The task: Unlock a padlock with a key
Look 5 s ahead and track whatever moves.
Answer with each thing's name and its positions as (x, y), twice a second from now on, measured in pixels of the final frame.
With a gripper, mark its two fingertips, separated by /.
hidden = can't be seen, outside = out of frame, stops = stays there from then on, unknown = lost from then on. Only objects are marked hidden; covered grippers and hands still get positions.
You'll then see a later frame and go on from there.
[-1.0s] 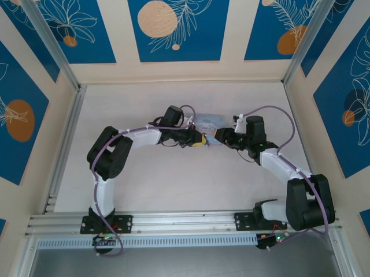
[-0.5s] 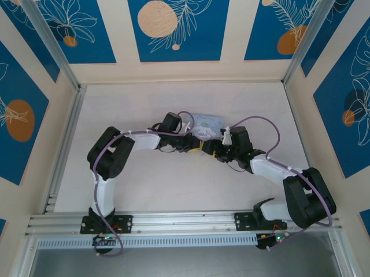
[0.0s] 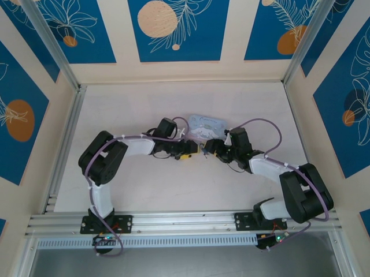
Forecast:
light blue cartoon tin box: (206, 131) (205, 128) (203, 125) (202, 122) (202, 122) (202, 122) (203, 122) (205, 122) (204, 121) (201, 119) (201, 121)
small blue padlock: (204, 149) (205, 145) (206, 141) (206, 138) (206, 138) (206, 138) (207, 138) (208, 138) (213, 135) (220, 131) (227, 143)
small silver key: (205, 155) (205, 152) (204, 148) (203, 145) (203, 145) (202, 144) (203, 144) (203, 144) (208, 141) (215, 135) (221, 147)
robot's left gripper: (191, 154)/(199, 150) (184, 145)/(194, 141) (178, 130)/(189, 125) (178, 130)/(189, 125) (177, 131)/(189, 125) (176, 129)/(188, 123) (170, 119)/(185, 116) (173, 124)/(188, 124) (177, 124)/(189, 124) (178, 124)/(190, 124) (172, 126)/(188, 126)
robot's right gripper: (210, 143)/(217, 149) (212, 124)/(219, 130) (213, 135)/(219, 140) (207, 140)/(214, 143) (205, 138)/(211, 141) (207, 139)/(209, 140) (210, 139)/(211, 140) (210, 139)/(210, 140) (213, 134)/(213, 135) (224, 126)/(224, 126) (229, 143)/(229, 144)

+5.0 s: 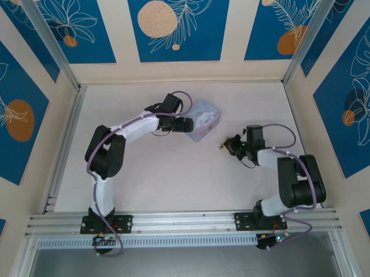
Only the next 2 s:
small blue padlock: (227, 143) (231, 153) stops
small silver key: (221, 147) (225, 156) stops
robot's left gripper: (172, 125)/(189, 126) (161, 121)/(180, 121) (122, 126)/(145, 125) (98, 129)/(120, 127) (101, 135)/(121, 133)
robot's right gripper: (229, 143)/(229, 144) (234, 145)/(241, 158) (252, 123)/(265, 139) (257, 119)/(276, 130) (246, 131)/(266, 136)

